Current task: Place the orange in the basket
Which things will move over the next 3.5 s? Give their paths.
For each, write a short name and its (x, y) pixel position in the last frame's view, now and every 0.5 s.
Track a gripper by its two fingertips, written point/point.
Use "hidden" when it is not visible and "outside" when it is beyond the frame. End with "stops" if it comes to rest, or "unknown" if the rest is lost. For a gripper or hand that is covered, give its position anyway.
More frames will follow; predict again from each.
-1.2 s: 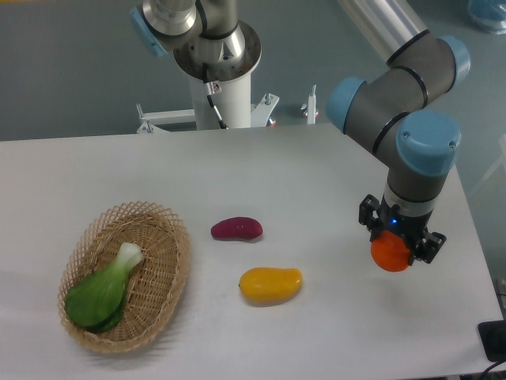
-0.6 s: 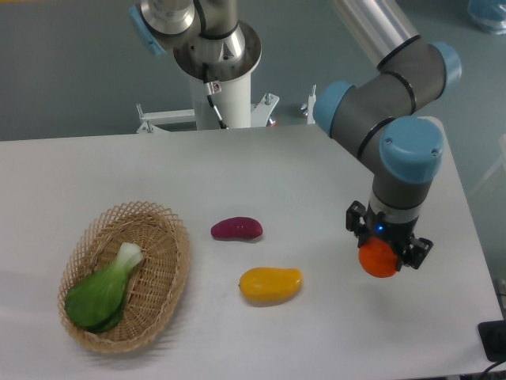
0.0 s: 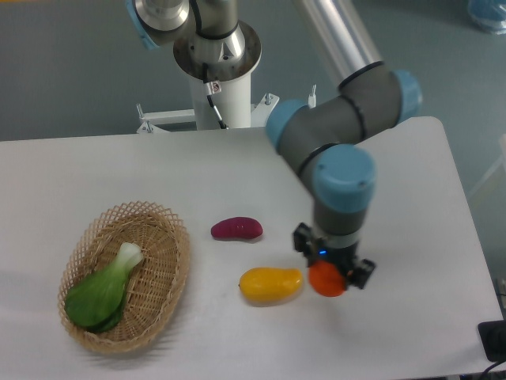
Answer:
orange: (327, 278) (229, 292) (175, 296) (134, 299) (137, 301) (139, 302) stops
gripper: (336, 283)/(313, 270) (246, 293)/(227, 276) (175, 309)/(157, 292) (148, 307)/(122, 277) (142, 297)/(116, 266) (240, 304)/(201, 281) (345, 291)/(300, 271) (416, 263)/(371, 238)

